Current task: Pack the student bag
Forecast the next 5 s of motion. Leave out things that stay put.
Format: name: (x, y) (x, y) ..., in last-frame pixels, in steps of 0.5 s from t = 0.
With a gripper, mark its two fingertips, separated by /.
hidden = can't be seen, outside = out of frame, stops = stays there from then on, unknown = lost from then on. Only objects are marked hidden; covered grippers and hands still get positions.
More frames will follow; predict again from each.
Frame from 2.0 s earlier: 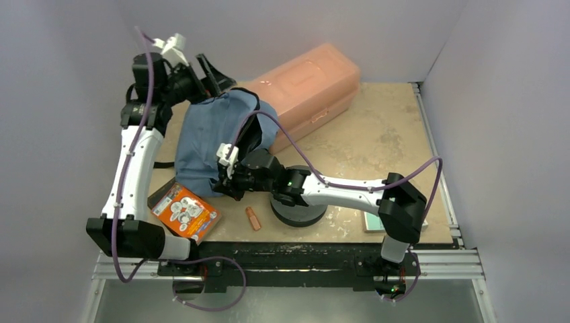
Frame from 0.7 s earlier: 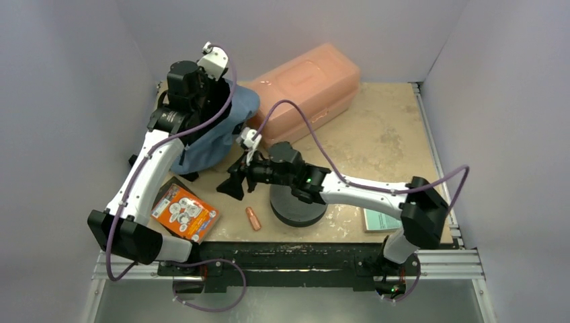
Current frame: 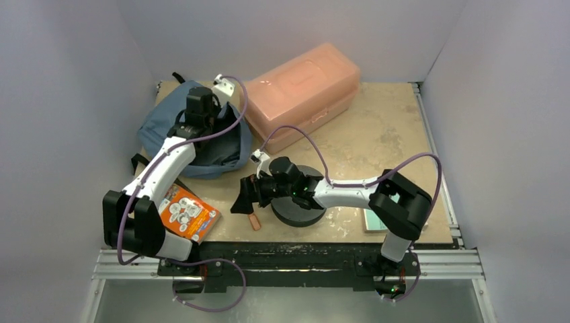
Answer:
robot's right gripper: (231, 211)/(245, 202) (216, 224)/(232, 226) (207, 216)/(222, 224) (203, 212)/(219, 221) (210, 215)/(218, 220) (214, 214)/(215, 215) (221, 203)/(225, 204) (212, 197)/(226, 202) (210, 203)/(225, 210) (207, 208)/(221, 217) (205, 206)/(216, 214)

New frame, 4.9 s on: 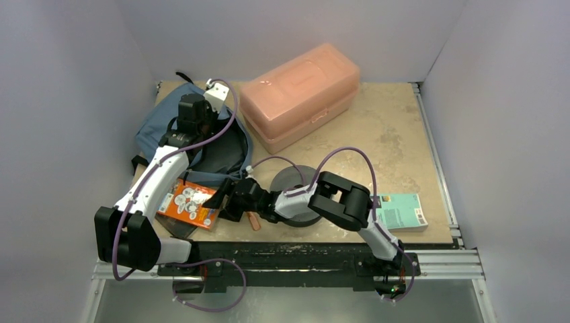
blue backpack: (193, 135) (193, 135) (193, 135) (192, 136) (190, 137) (189, 139) (190, 141) (191, 143) (197, 146) (201, 147) (202, 148)
orange book: (190, 204) (191, 203) (198, 208) (242, 188) (243, 179) (242, 170) (250, 158) (232, 146) (210, 143) hidden hidden
robot's left gripper: (205, 117)/(206, 117) (205, 117)/(206, 117) (200, 115)/(200, 116) (190, 107)/(190, 108) (193, 108)/(194, 108) (199, 113)/(199, 114) (201, 113)/(202, 113) (203, 115)/(203, 115) (212, 115)/(213, 116) stops
robot's right gripper: (204, 206)/(217, 215) (215, 209)/(215, 209) (223, 210)/(225, 210) (268, 193)/(269, 194) (260, 175)/(261, 177) (265, 184)/(266, 184) (273, 162)/(275, 164) (253, 143)/(255, 144) (220, 147)/(222, 149) (207, 141)/(210, 143) (198, 135)/(208, 143)

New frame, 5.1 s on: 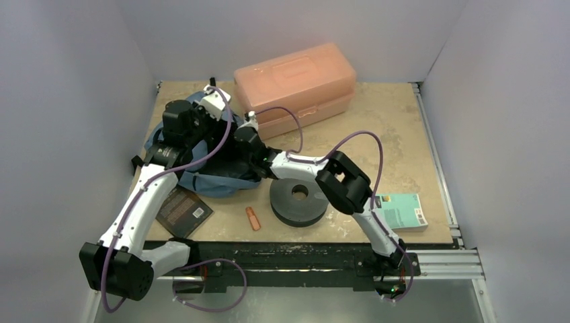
robot's left gripper: (214, 116)/(215, 116) (212, 114)/(213, 115) (203, 114)/(203, 114) (185, 118)/(207, 119) (163, 189)/(190, 172) (171, 211)/(183, 195) (159, 223)/(167, 196) (166, 229)/(169, 203) (166, 229)/(169, 204) (166, 229)/(169, 204) (169, 223)/(171, 199)
robot's right gripper: (201, 141)/(213, 149) (221, 153)/(240, 153) (249, 184)/(268, 174) (233, 215)/(247, 202) (220, 222)/(232, 209) (214, 229)/(223, 222) (200, 213)/(212, 207) (202, 213)/(215, 208) (199, 214)/(212, 211) (202, 218)/(211, 218) (201, 217)/(210, 220)

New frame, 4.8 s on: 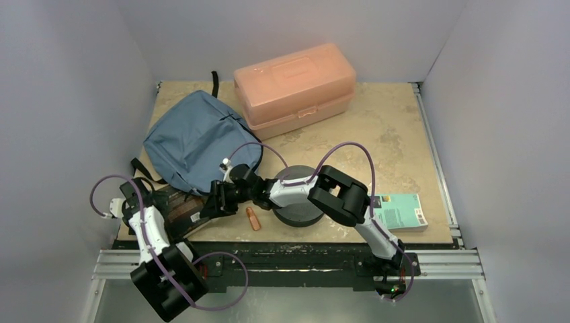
dark paperback book: (183, 211) (188, 209) (191, 209) (193, 209) (193, 208) (193, 208) (195, 207) (195, 207) (193, 206) (192, 203) (192, 199)
robot's left gripper: (166, 227)/(169, 202) (175, 218)/(176, 194) (170, 220)/(176, 195) (175, 225)/(181, 200) (177, 221)/(182, 197) (175, 222)/(181, 196) (162, 216)/(173, 190) (169, 230)/(173, 203) (180, 230)/(183, 211) (185, 220)/(187, 208) (187, 212)/(189, 204)
robot's right gripper: (200, 218)/(209, 219) (203, 219)/(215, 220) (213, 215)/(228, 212) (213, 211)/(228, 209) (200, 214)/(215, 215) (211, 216)/(227, 210) (230, 212)/(243, 197) (201, 206)/(207, 195) (211, 218)/(216, 210) (206, 214)/(211, 207) (205, 209)/(209, 203)

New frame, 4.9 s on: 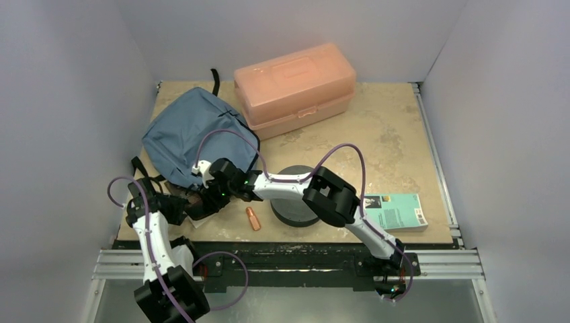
dark paperback book: (192, 199) (192, 198) (192, 198) (191, 199) (191, 199) (194, 201) (191, 214) (227, 178) (260, 149) (266, 138) (252, 140)
robot's left gripper: (187, 213)/(189, 204) (189, 208)/(189, 208) (185, 206)/(185, 206) (186, 207)/(186, 207) (185, 206)/(185, 206) (175, 206)/(183, 186) (145, 170)/(162, 151) (162, 162)/(181, 149) (203, 163)/(211, 153) (221, 175)/(222, 159) (228, 160)/(219, 143)
robot's right gripper: (205, 210)/(209, 204) (205, 208)/(209, 202) (215, 219)/(224, 199) (202, 225)/(210, 202) (197, 218)/(203, 203) (199, 211)/(199, 210) (197, 207)/(198, 207) (228, 175)/(228, 174) (277, 138)/(278, 138) (286, 127)/(287, 126) (274, 122)/(275, 122)

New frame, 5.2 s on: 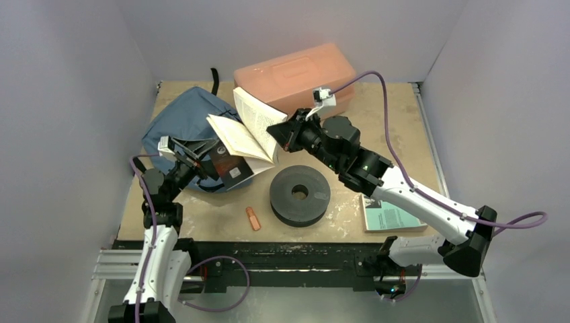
dark paperback book: (244, 143) (236, 147) (229, 154) (226, 165) (229, 163) (230, 156) (226, 153) (233, 147) (244, 139) (273, 133) (321, 135)
robot's left gripper: (229, 155)/(219, 138) (226, 149)/(216, 134) (227, 149)/(220, 132) (226, 159)/(226, 146) (228, 156)/(228, 155) (228, 145)/(228, 144) (223, 145)/(223, 145) (215, 144)/(215, 143) (219, 152)/(219, 148) (211, 180)/(223, 172) (229, 171)/(247, 169)
robot's right gripper: (270, 127)/(270, 127) (263, 144)/(264, 144) (241, 161)/(241, 160) (232, 181)/(233, 180) (237, 204)/(253, 174) (261, 179)/(275, 167) (249, 172)/(248, 175) (233, 170)/(231, 173) (226, 164)/(226, 165) (279, 144)/(280, 144) (323, 155)/(325, 155)

